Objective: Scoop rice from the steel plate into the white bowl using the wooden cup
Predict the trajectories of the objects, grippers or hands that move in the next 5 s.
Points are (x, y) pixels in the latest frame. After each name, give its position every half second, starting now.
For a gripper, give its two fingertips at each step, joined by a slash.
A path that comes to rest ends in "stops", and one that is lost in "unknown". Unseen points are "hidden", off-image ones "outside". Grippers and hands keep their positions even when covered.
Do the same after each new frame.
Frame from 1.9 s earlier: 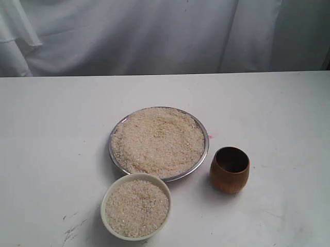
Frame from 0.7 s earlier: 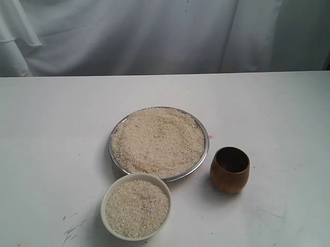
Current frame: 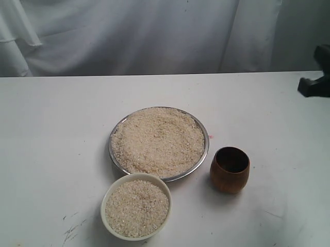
robot's right gripper: (322, 49)/(322, 49) (262, 121)/(262, 121) (273, 132)/(273, 132) (281, 124)/(281, 124) (274, 118)/(280, 116) (251, 121)/(283, 109) (234, 165)/(250, 125) (234, 181)/(248, 141) (232, 180)/(246, 142) (231, 169)/(250, 139) (231, 168)/(250, 139)

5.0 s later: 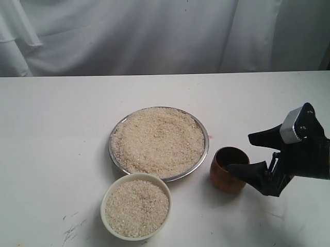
wooden cup: (230, 170) (230, 170) (230, 170) (230, 170) (230, 170) (230, 170) (230, 170) (232, 167) (231, 155) (227, 132) (201, 117)
robot's right gripper: (231, 168)/(250, 139) (222, 176)/(240, 143) (226, 173)/(246, 143) (226, 172)/(246, 142) (220, 179)/(240, 148) (218, 178)/(238, 148) (220, 181)/(241, 151) (216, 187)/(238, 160) (221, 174)/(242, 155) (217, 142)/(241, 128) (187, 129)/(210, 109)

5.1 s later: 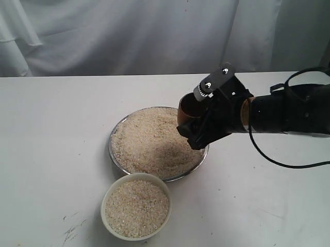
wooden cup: (195, 114) (193, 130) (187, 132) (184, 134) (183, 135) (183, 135) (183, 135) (183, 135) (183, 135) (180, 135) (177, 135)
robot's right gripper: (181, 128)/(204, 108) (180, 143)/(202, 123) (174, 145)/(195, 125) (169, 142)/(191, 124) (165, 115)/(190, 97) (235, 84)/(237, 83) (222, 97)/(222, 97) (221, 104)/(221, 104) (225, 140)/(225, 140) (212, 132)/(212, 132) (193, 128)/(193, 128)

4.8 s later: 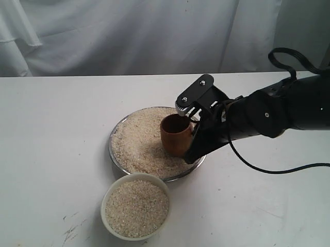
wooden cup: (177, 135) (177, 135) (177, 135) (176, 135) (175, 134) (173, 134) (169, 132) (164, 131) stops
robot's right gripper: (197, 134)/(197, 134) (189, 118)/(189, 118) (188, 106)/(188, 106) (209, 117)/(209, 117) (196, 127)/(196, 127) (192, 126)/(192, 126) (183, 122)/(183, 122) (179, 122)/(179, 122) (168, 110)/(168, 110) (168, 108)/(168, 108) (208, 105)/(208, 105)

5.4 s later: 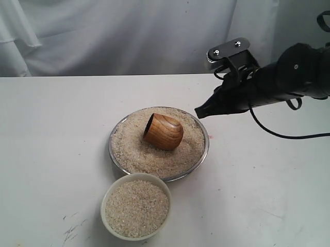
robot's right gripper: (214, 103)/(214, 103) (192, 120)/(192, 120) (211, 113)/(211, 113) (203, 120)/(203, 120) (194, 125)/(197, 123) (172, 130)/(200, 108) (172, 144)/(188, 111) (173, 140)/(187, 107) (173, 143)/(188, 113) (173, 136)/(190, 107) (172, 142)/(185, 113)

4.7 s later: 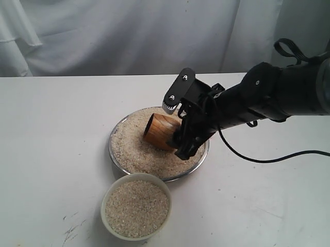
wooden cup: (163, 132) (163, 132) (163, 132) (163, 132) (163, 132) (163, 132) (163, 132) (164, 132) (164, 131) (164, 123) (163, 119)
robot's right gripper: (172, 143)/(189, 114) (174, 135)/(185, 107) (170, 141)/(176, 114) (166, 138)/(175, 114) (164, 139)/(175, 111) (166, 148)/(176, 119) (166, 152)/(176, 123) (162, 151)/(173, 122) (158, 150)/(168, 128) (159, 143)/(169, 120) (164, 141)/(167, 111)

